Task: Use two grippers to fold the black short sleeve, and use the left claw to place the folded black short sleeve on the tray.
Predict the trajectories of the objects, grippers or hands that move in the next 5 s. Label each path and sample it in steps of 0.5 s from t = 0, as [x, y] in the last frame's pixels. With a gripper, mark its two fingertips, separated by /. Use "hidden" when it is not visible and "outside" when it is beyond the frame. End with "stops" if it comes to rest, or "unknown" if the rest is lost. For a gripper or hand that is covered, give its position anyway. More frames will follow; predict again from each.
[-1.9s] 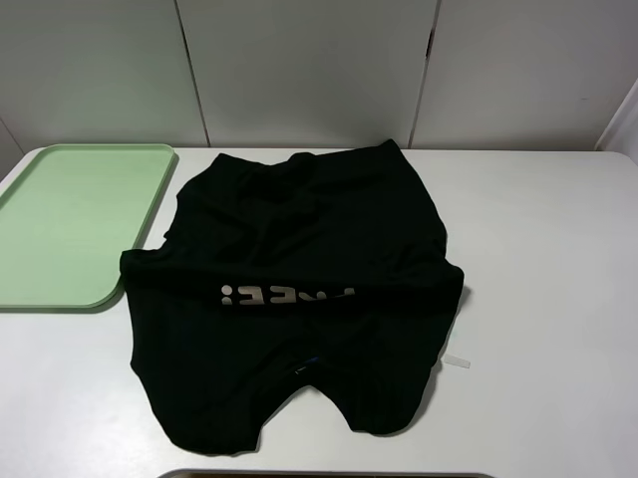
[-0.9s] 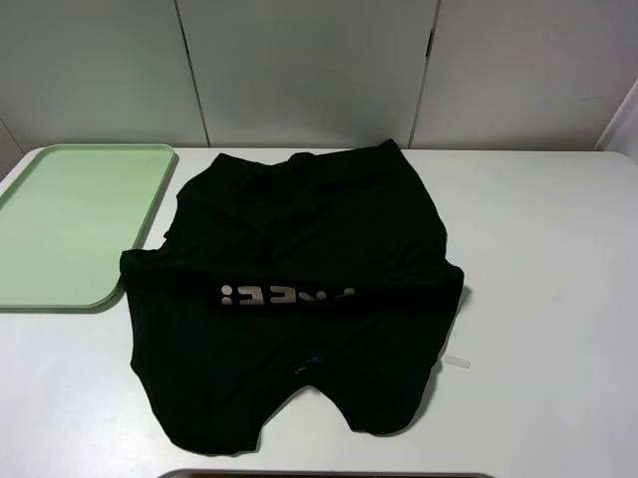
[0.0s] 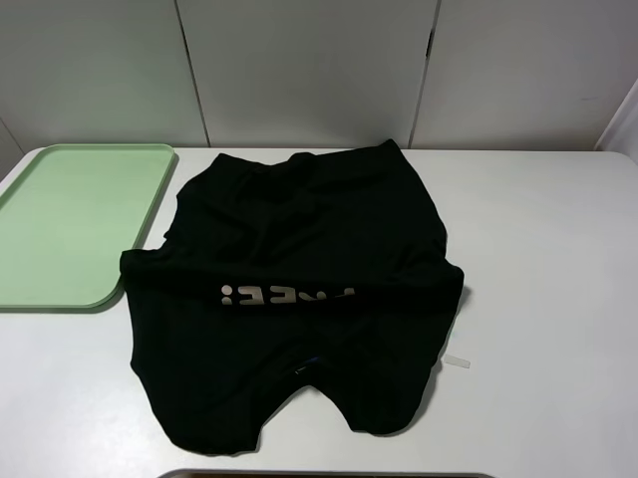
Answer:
black short-sleeve shirt: [293, 292] [293, 292] [293, 292] [293, 292] [293, 292] [293, 292] [293, 292] [293, 292] [293, 293] [297, 294] [306, 294]
right gripper: outside outside [563, 221]/[560, 211] [485, 239]/[501, 216] [463, 276]/[473, 250] [459, 290]/[462, 260] [451, 296]/[450, 258] [443, 301]/[439, 256] [435, 297]/[432, 277] [442, 294]/[441, 285] [456, 293]/[455, 285]

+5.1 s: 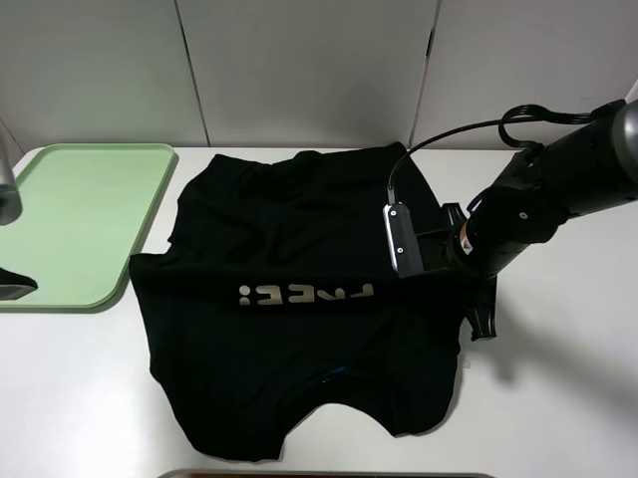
black short-sleeve shirt: [308, 294] [312, 295] [312, 295] [312, 295] [312, 295] [310, 295] [313, 278] [330, 242] [325, 171] [359, 219] [327, 239]
left gripper: [36, 283]/[36, 289] [104, 290]/[89, 259] [142, 288]/[144, 250] [159, 289]/[165, 253] [162, 281]/[164, 265] [158, 276]/[159, 268] [153, 255]/[154, 248] [135, 230]/[136, 221] outside [80, 149]/[82, 139] [113, 170]/[114, 161]
right gripper: [460, 293]/[459, 285] [464, 294]/[463, 286] [463, 293]/[462, 285] [462, 293]/[461, 285] [462, 293]/[461, 285] [458, 292]/[458, 284] [468, 244]/[469, 236] [540, 167]/[542, 158] outside outside outside

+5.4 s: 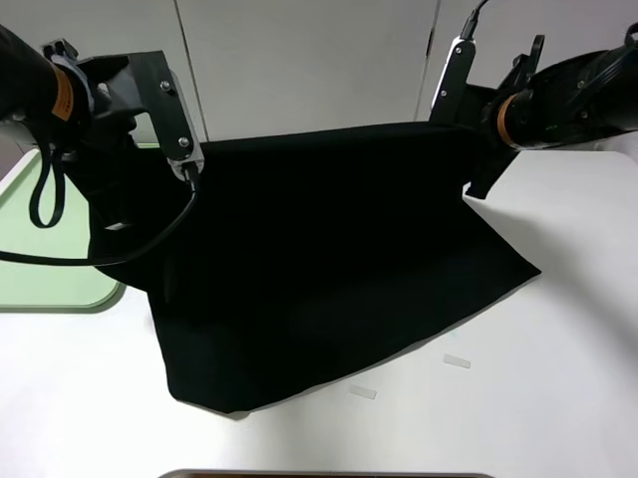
black short-sleeve shirt: [297, 249] [288, 230] [284, 253] [296, 268] [320, 273] [342, 278] [352, 282] stops
left gripper: [140, 186]/[141, 179] [118, 188]/[119, 181] [113, 228]/[114, 221] [116, 263]/[117, 256] [132, 303]/[133, 296] [127, 358]/[138, 336] [108, 405]/[139, 351] [109, 385]/[145, 310] [101, 246]/[115, 166] [53, 76]/[50, 0] outside
right gripper: [460, 162]/[462, 155] [439, 113]/[440, 106] [430, 154]/[431, 147] [456, 183]/[455, 176] [479, 207]/[478, 200] [504, 222]/[503, 215] [515, 234]/[508, 205] [511, 226]/[499, 169] [527, 140]/[538, 95] [550, 66]/[580, 35] outside

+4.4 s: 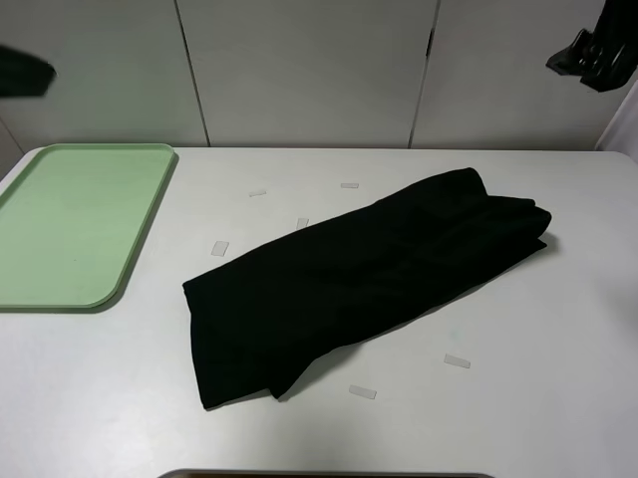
right gripper: [550, 66]/[580, 35] outside outside outside outside outside outside outside [466, 83]/[464, 69] [464, 115]/[479, 101] [463, 148]/[493, 134]

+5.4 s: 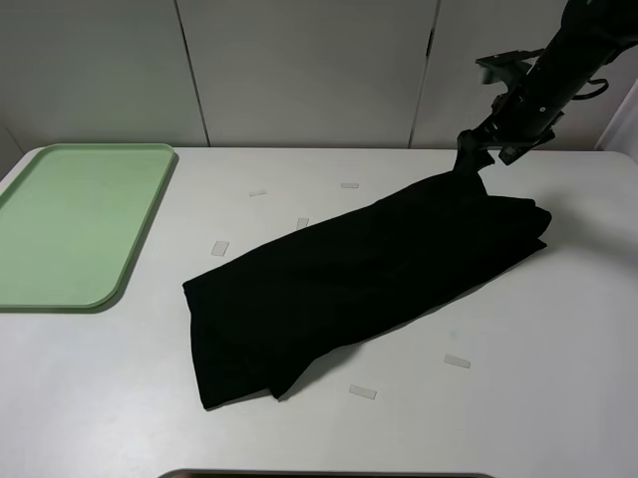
black short-sleeve shirt: [352, 282] [352, 282] [352, 282] [352, 282] [351, 282] [350, 283] [374, 270] [401, 255] [404, 254] [403, 254] [398, 256]
right gripper: [462, 174]/[505, 160] [484, 187]/[523, 178] [481, 195]/[514, 192] [483, 200]/[508, 200] [490, 202]/[506, 203] [493, 207]/[502, 208] [504, 193]/[512, 194] [516, 177]/[525, 177] [502, 182]/[511, 182] [497, 174]/[506, 174] [484, 170]/[493, 170]

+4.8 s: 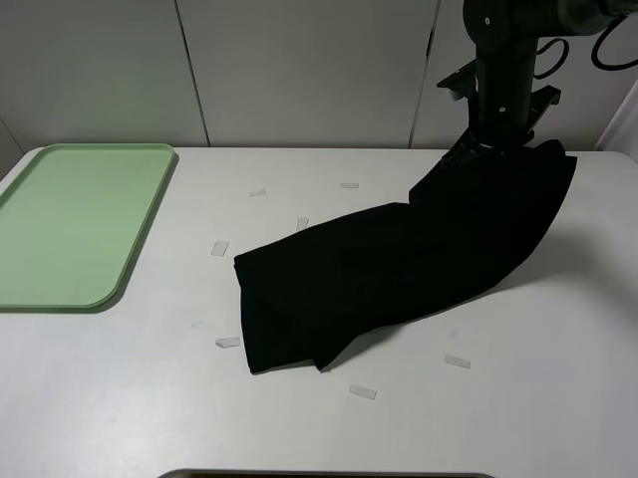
black short-sleeve shirt: [404, 251] [390, 262] [378, 267] [372, 268] stops
right gripper: [494, 160]/[503, 160] [467, 184]/[477, 183] [419, 194]/[460, 181] [416, 151]/[479, 117] [479, 165]/[541, 132] [423, 187]/[482, 175] [373, 207]/[429, 195] [333, 228]/[386, 213] [315, 237]/[366, 220] [358, 192]/[414, 161] [453, 216]/[503, 194]

